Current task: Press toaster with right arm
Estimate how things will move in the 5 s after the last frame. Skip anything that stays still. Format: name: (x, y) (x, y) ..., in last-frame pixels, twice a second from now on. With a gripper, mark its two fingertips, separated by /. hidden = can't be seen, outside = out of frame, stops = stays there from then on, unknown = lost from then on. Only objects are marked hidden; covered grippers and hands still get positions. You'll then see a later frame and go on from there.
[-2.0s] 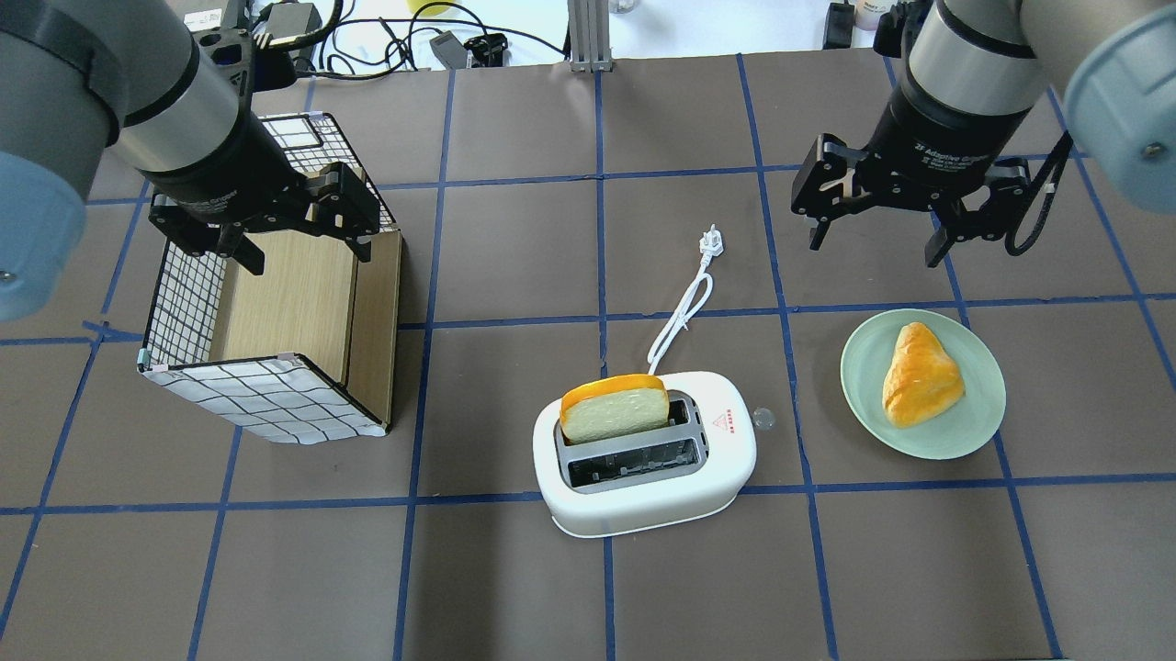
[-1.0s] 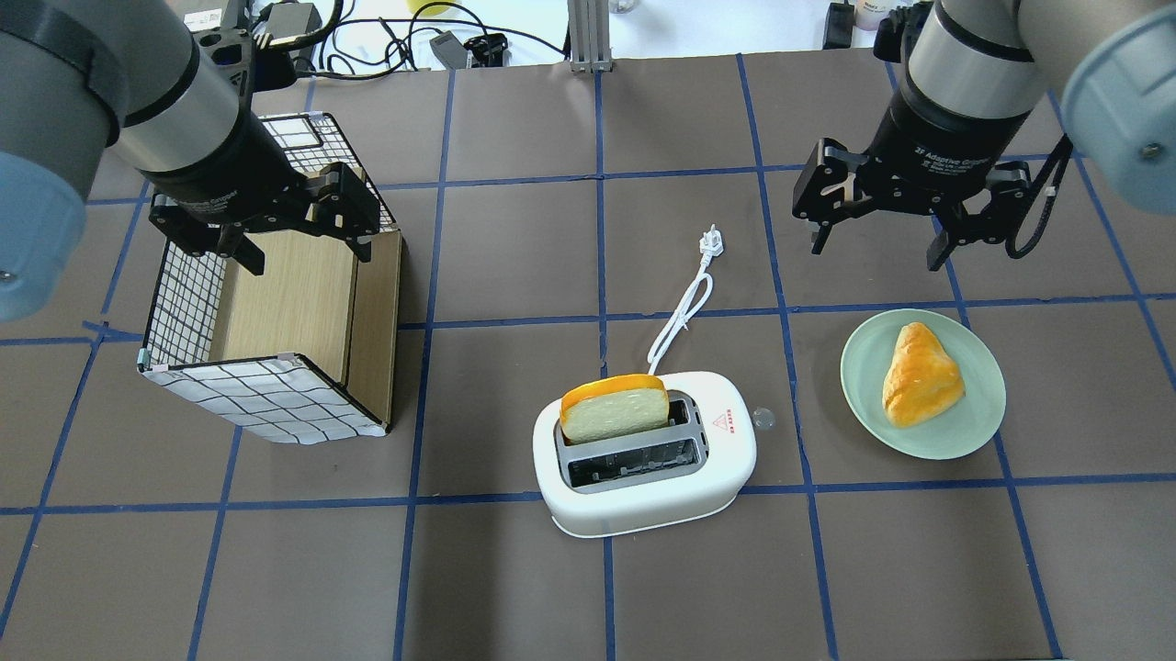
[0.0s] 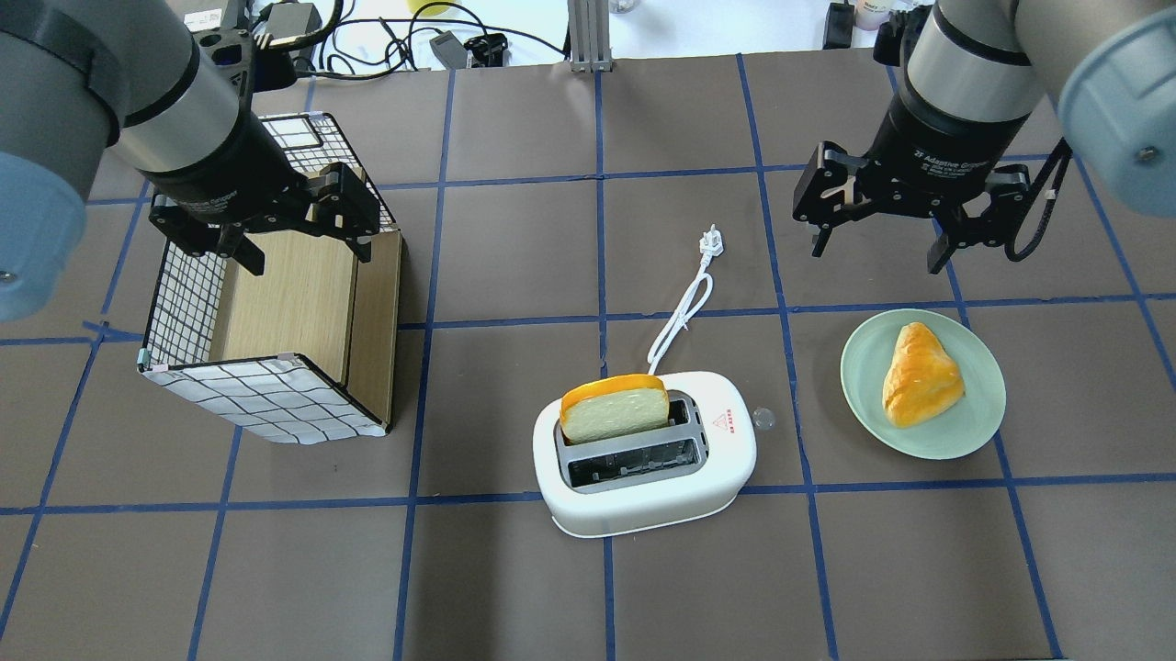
robot's right gripper: (822, 249)/(928, 265) (822, 249)/(928, 263) (828, 250)/(925, 261) (881, 268)/(910, 271) (895, 280)/(895, 280) (871, 312)/(871, 312) (845, 345)/(845, 345) (814, 378)/(815, 378) (785, 404)/(786, 404) (781, 412)/(781, 412) (777, 412)/(777, 412)

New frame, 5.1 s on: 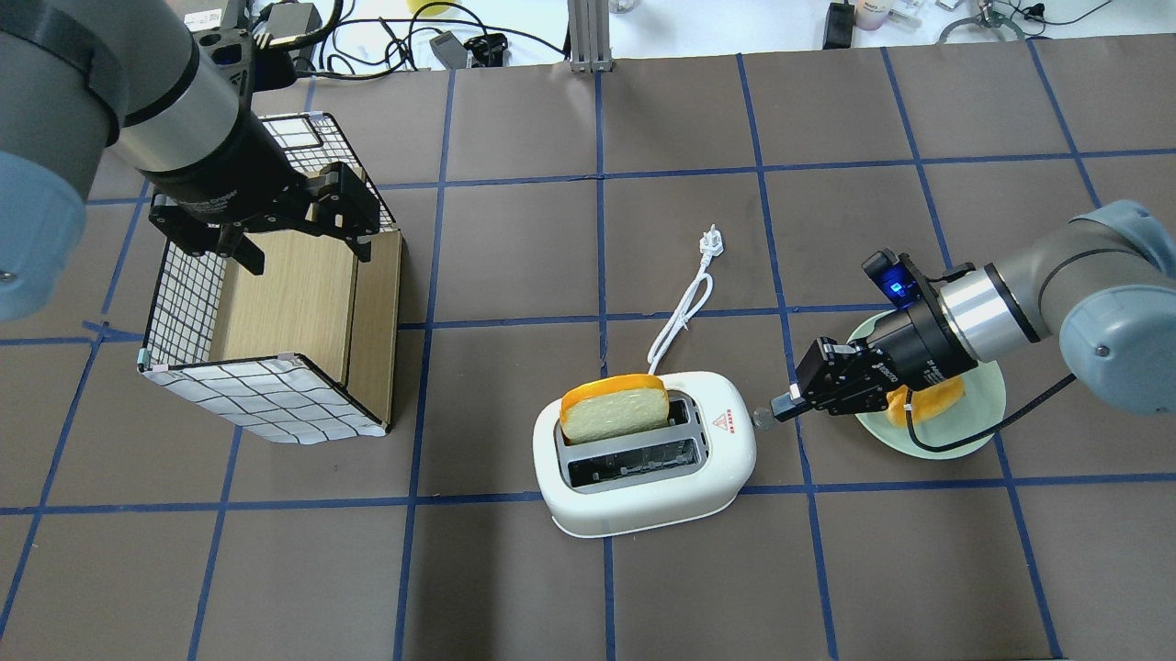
robot's right gripper: (776, 411)/(776, 412) (771, 413)/(772, 413) (768, 418)/(769, 418) (767, 420)/(767, 420) (765, 420)/(766, 420) (765, 422)/(765, 422) (764, 422)/(764, 423) (764, 423)/(765, 423) (774, 416)/(774, 416) (804, 381)/(805, 381) (875, 333)/(897, 344)

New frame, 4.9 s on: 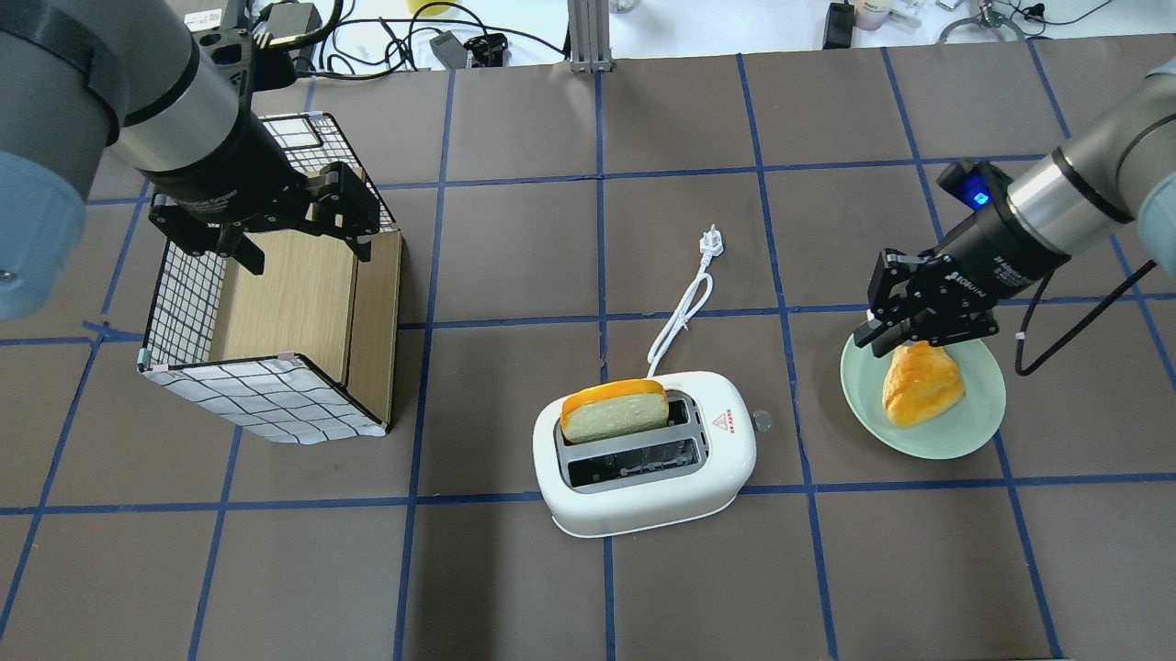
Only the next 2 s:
robot's right gripper: (858, 341)/(874, 350) (919, 286)/(1004, 311) (839, 250)/(938, 273) (807, 241)/(909, 261) (806, 239)/(908, 259)

